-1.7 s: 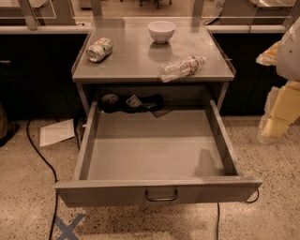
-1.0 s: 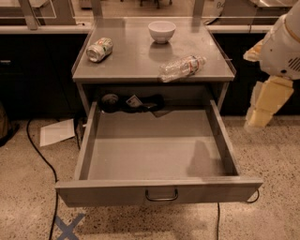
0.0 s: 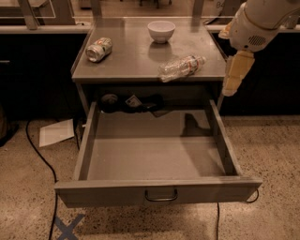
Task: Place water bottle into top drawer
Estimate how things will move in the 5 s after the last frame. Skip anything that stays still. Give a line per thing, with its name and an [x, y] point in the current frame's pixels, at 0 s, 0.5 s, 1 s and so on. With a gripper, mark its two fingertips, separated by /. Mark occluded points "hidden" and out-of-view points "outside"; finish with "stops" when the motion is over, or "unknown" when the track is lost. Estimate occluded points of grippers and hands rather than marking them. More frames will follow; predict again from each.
robot gripper: [227, 94]/[219, 36] [219, 84]/[209, 25] [205, 67]/[190, 9] [195, 69]/[172, 11] [191, 71]/[168, 16] [191, 74]/[170, 23] [191, 76]/[172, 30] [188, 80]/[172, 35] [187, 83]/[171, 39] [187, 85]/[170, 42] [187, 87]/[170, 45]

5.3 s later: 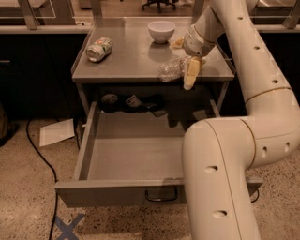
clear plastic water bottle: [181, 68] [181, 68] [181, 68] [179, 65] [177, 61] [173, 52] [168, 34] [181, 31] [181, 68] [179, 81] [178, 92]
robot gripper: [187, 89]/[170, 46] [186, 90]/[168, 49] [185, 91]/[167, 52] [178, 83]/[165, 52] [172, 75]/[162, 52] [165, 64]/[159, 45] [156, 46]/[153, 26] [167, 45]/[165, 21] [167, 81]/[166, 57] [164, 93]/[164, 70] [163, 103]/[163, 82]

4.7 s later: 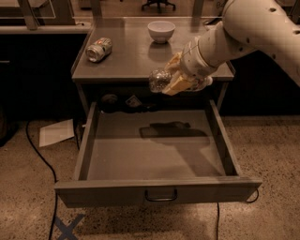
clear plastic water bottle: [179, 81] [177, 97] [174, 115] [171, 129] [171, 130] [158, 143] [152, 151] [150, 156] stops
robot gripper: [165, 93]/[165, 70] [163, 108]/[162, 88] [161, 126]/[160, 106] [159, 138]/[157, 120] [158, 140]/[157, 121] [148, 151]/[146, 133] [141, 160]/[139, 142] [138, 165]/[136, 147] [138, 165]/[136, 147] [139, 169]/[136, 142] [141, 173]/[136, 137]

